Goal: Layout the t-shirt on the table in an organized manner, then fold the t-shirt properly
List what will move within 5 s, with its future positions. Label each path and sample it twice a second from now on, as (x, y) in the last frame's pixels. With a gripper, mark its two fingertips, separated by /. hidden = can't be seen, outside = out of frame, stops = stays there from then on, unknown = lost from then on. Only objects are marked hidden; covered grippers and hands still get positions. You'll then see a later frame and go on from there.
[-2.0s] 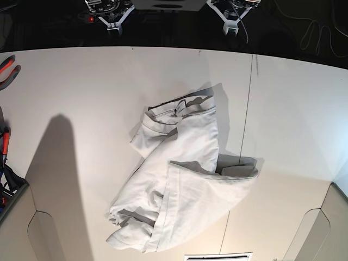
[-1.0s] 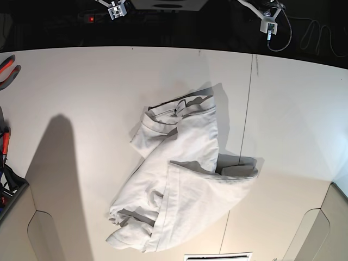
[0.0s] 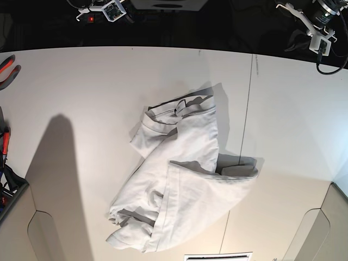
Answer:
white t-shirt: (179, 178) (179, 178) (179, 178) (179, 178) (179, 179) (179, 183) (180, 191) (184, 199) stops
robot's left gripper: (287, 48)/(287, 48) (285, 82)/(284, 81) (288, 116)/(287, 116) (312, 134)/(300, 132) (315, 134)/(304, 132) (315, 137)/(304, 136) (297, 135)/(286, 131) (231, 156)/(219, 149) (177, 155)/(161, 145) (158, 160)/(144, 147) (142, 169)/(129, 157)
robot's right gripper: (132, 20)/(131, 21) (134, 46)/(134, 46) (157, 97)/(141, 105) (217, 115)/(203, 130) (218, 120)/(210, 134) (220, 161)/(219, 161) (167, 236)/(167, 236) outside outside outside outside

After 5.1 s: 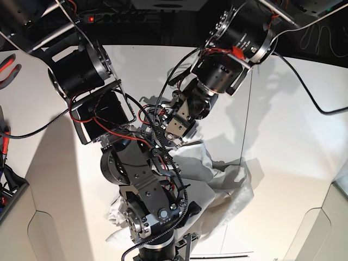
white t-shirt: (184, 199) (186, 203) (186, 208) (185, 213) (192, 203) (206, 193) (222, 186) (235, 181) stops
robot's left gripper: (143, 169)/(129, 158) (155, 161)/(153, 160) (189, 163)/(187, 162) (246, 189)/(243, 188) (296, 217)/(293, 216) (324, 208)/(321, 208) (340, 184)/(338, 184) (338, 182)/(336, 182) (336, 182)/(334, 181) (327, 178)/(324, 178) (320, 179)/(318, 178)
robot's right gripper: outside outside outside (101, 252)/(101, 253) (141, 195)/(141, 195) (161, 144)/(161, 144) (186, 142)/(186, 142) (227, 111)/(218, 122) (208, 127)/(192, 132) (231, 112)/(214, 125) (233, 124)/(217, 135)

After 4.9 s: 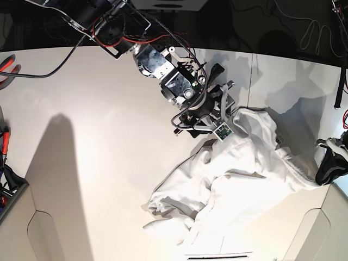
white t-shirt: (234, 181) (232, 182) (232, 183) (233, 185) (240, 191) (256, 203) (271, 215) (262, 186) (217, 158) (191, 157) (177, 161)
robot's left gripper: (321, 179)/(318, 178) (300, 175)/(297, 174) (280, 153)/(278, 151) (288, 151)/(285, 150) (291, 154)/(288, 152) (344, 199)/(341, 198) outside outside (218, 82)/(216, 78) (170, 68)/(168, 64) (140, 85)/(137, 78)
robot's right gripper: (228, 125)/(212, 136) (233, 124)/(216, 134) (228, 142)/(223, 145) (209, 178)/(208, 179) outside outside outside outside (109, 222)/(107, 222) (78, 219)/(76, 219) (58, 223)/(56, 223)

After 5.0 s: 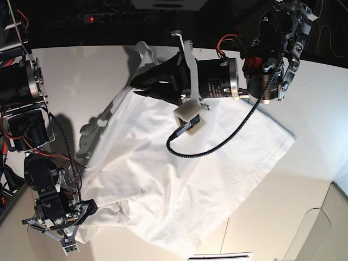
white t-shirt: (177, 161) (164, 150) (161, 147) (159, 146) (158, 146) (158, 146) (155, 144) (153, 143) (152, 142) stops
robot's left gripper: (140, 85)/(137, 78) (141, 102)/(132, 83) (190, 148)/(189, 147) (205, 137)/(205, 137) (231, 146)/(231, 146) (247, 143)/(247, 143) (248, 141)/(248, 141) (282, 139)/(281, 139) (287, 136)/(286, 135) (271, 153)/(271, 152) (261, 151)/(261, 151)
robot's right gripper: (58, 223)/(56, 223) (53, 228)/(42, 231) (64, 199)/(64, 199) (58, 189)/(58, 189) (70, 160)/(69, 160) (62, 193)/(62, 193) (72, 173)/(72, 173) (42, 167)/(42, 167) (23, 168)/(23, 168) (34, 174)/(34, 174) (58, 135)/(58, 135)

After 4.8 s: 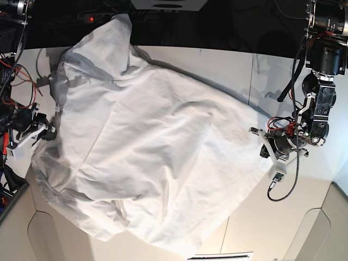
white t-shirt: (150, 142) (150, 142) (150, 142) (150, 142) (146, 142) (140, 141) (138, 140) (138, 140) (163, 143) (184, 144) (186, 144)
robot's left gripper: (262, 151)/(261, 151) (262, 151)/(261, 151) (262, 151)/(261, 151) (261, 151)/(261, 151) (264, 151)/(263, 150) (285, 153)/(284, 153) (252, 188)/(252, 188) (201, 178)/(201, 178) (257, 170)/(256, 170) (285, 154)/(284, 154) (284, 155)/(284, 155)
robot's right gripper: (50, 140)/(50, 140) (69, 135)/(69, 135) (63, 137)/(63, 137) (63, 123)/(63, 123) (44, 118)/(44, 118) (32, 115)/(32, 115) (33, 116)/(33, 116) (33, 116)/(33, 116) (52, 141)/(52, 141) (88, 176)/(88, 176) (94, 131)/(94, 131)

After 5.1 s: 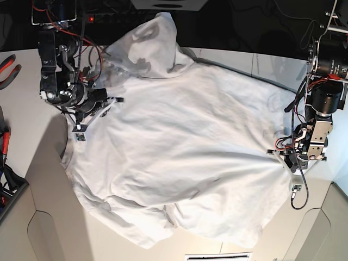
white t-shirt: (186, 144) (181, 151) (176, 155) stops
robot's left gripper: (284, 155)/(283, 155) (280, 155)/(279, 155) (269, 163)/(268, 163) (264, 194)/(257, 192) (287, 198)/(277, 197) (276, 183)/(266, 182) (275, 177)/(266, 176) (275, 178)/(266, 177) (286, 181)/(277, 181) (325, 148)/(318, 152) (332, 107)/(324, 113)
robot's right gripper: (99, 120)/(99, 120) (73, 138)/(73, 138) (66, 152)/(66, 152) (70, 160)/(65, 160) (44, 159)/(40, 157) (47, 116)/(44, 113) (64, 111)/(57, 105) (70, 110)/(64, 103) (77, 106)/(76, 105) stops

